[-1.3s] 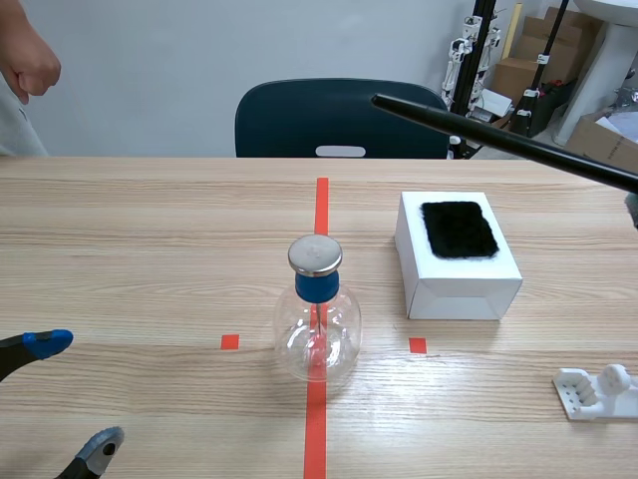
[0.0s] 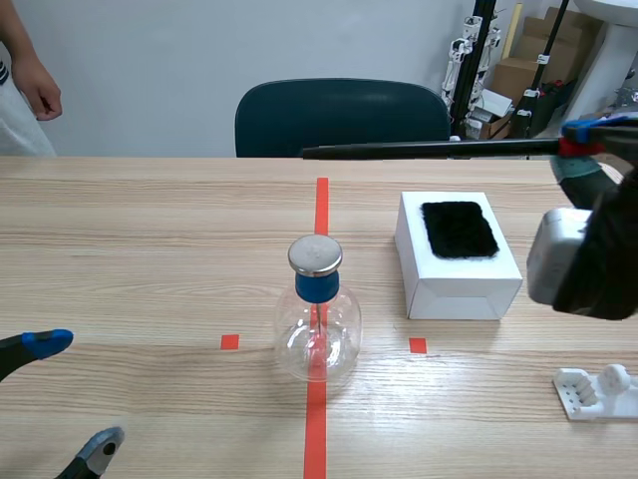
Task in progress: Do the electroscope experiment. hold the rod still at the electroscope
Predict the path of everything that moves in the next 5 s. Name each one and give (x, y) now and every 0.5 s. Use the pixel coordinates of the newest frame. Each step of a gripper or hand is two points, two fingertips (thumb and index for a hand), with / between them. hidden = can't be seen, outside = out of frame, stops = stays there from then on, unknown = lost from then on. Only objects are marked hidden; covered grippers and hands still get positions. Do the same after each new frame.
black rod with red tape: (449, 150) (439, 181) (430, 211) (428, 218) (428, 218) (428, 218) (428, 218) (428, 218) (428, 217) (428, 217) (437, 203)
human hand on the left: (42, 116)/(52, 114) (50, 117)/(60, 115) (59, 118)/(68, 116) (153, 148)/(197, 142) (243, 220)/(295, 216) (104, 145)/(124, 143) (44, 127)/(54, 124) (17, 133)/(25, 129) (7, 136)/(15, 131) stops
robot's right gripper: (560, 145)/(567, 129) (535, 187)/(537, 174) (526, 197)/(527, 185) (526, 197)/(527, 185) (526, 197)/(527, 185) (526, 197)/(527, 185) (526, 197)/(527, 185) (526, 197)/(527, 185) (526, 197)/(527, 185) (526, 197)/(527, 185) (533, 192)/(536, 179)

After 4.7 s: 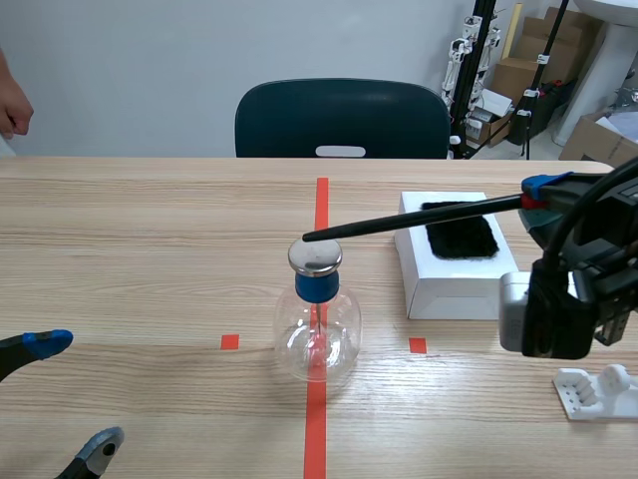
black rod with red tape: (428, 217) (444, 194) (448, 200) (405, 323) (378, 397) (384, 393) (384, 393) (384, 393) (379, 396) stops
human hand on the left: (9, 137)/(18, 132) (5, 140)/(12, 137) (1, 143)/(7, 142) outside outside outside outside outside outside outside outside
robot's right gripper: (526, 197)/(528, 184) (544, 191)/(548, 178) (597, 213)/(607, 196) (572, 383)/(583, 364) (560, 395)/(571, 375) stops

